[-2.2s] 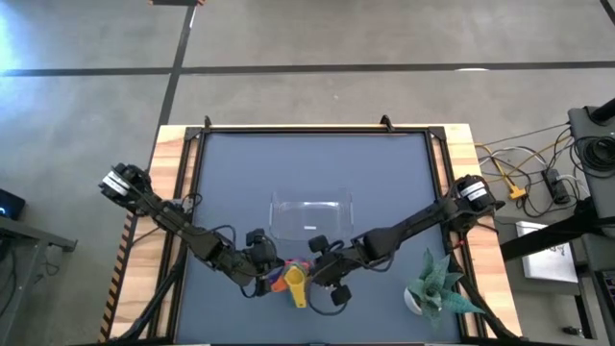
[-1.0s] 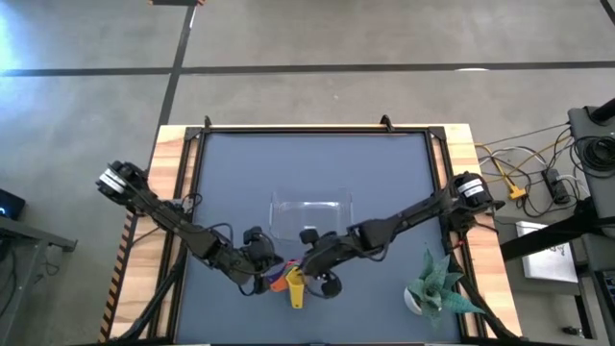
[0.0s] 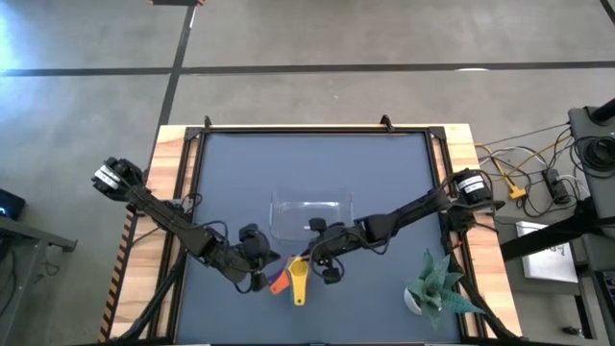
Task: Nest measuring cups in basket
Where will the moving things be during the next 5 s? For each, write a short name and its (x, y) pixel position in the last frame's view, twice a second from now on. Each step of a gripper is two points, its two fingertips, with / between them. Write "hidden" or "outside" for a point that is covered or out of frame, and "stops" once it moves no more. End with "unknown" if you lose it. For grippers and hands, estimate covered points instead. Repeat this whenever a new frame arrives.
yellow measuring cup: (299, 278) (299, 278) (298, 277) (297, 276) (294, 273) (290, 269) (289, 264) (287, 260) stops
robot's left gripper: (280, 257)/(280, 257) (278, 260)/(278, 260) (275, 262)/(275, 262) (277, 268)/(277, 268) (282, 271)/(282, 271) (282, 273)/(282, 273) (269, 260)/(269, 260) (265, 257)/(265, 257) (268, 260)/(268, 260) (271, 269)/(275, 283) (266, 255)/(279, 276)
robot's right gripper: (301, 260)/(301, 257) (313, 285)/(313, 285) (309, 292)/(309, 292) (301, 298)/(301, 298) (296, 288)/(296, 288) (292, 282)/(292, 282) (299, 284)/(299, 284) (300, 282)/(300, 282) (317, 267)/(317, 267) (321, 265)/(321, 265) (322, 267)/(322, 267)

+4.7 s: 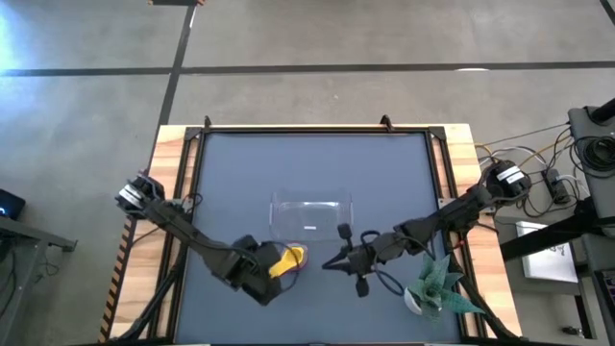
yellow measuring cup: (288, 259) (289, 259) (290, 259) (290, 259) (287, 254) (282, 251) (297, 222) (306, 212) (310, 216) stops
stack of multicolored measuring cups: (291, 260) (292, 260) (292, 261) (292, 261) (290, 257) (285, 254) (301, 225) (309, 216) (312, 219) stops
robot's left gripper: (266, 258)/(277, 277) (269, 257)/(281, 277) (268, 257)/(281, 275) (273, 262)/(280, 274) (276, 265)/(279, 272) (269, 264)/(271, 271) (283, 219)/(284, 227) (294, 209)/(294, 216) (298, 219)/(297, 225) (300, 214)/(300, 227) (295, 202)/(295, 221)
robot's right gripper: (322, 267)/(322, 267) (322, 267)/(322, 267) (322, 267)/(322, 267) (322, 266)/(322, 266) (322, 267)/(322, 266) (326, 270)/(326, 270) (348, 270)/(348, 270) (351, 257)/(351, 256) stops

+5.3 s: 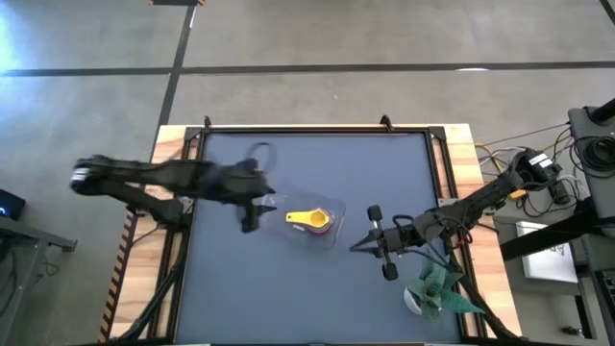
robot's left gripper: (277, 193)/(278, 208) (241, 200)/(241, 201) (224, 201)/(224, 201) (234, 205)/(234, 205) (242, 210)/(242, 210) stops
robot's right gripper: (349, 250)/(349, 250) (357, 218)/(357, 218) (371, 207)/(371, 207) (378, 208)/(378, 208) (378, 209)/(378, 209) (377, 202)/(377, 202) stops

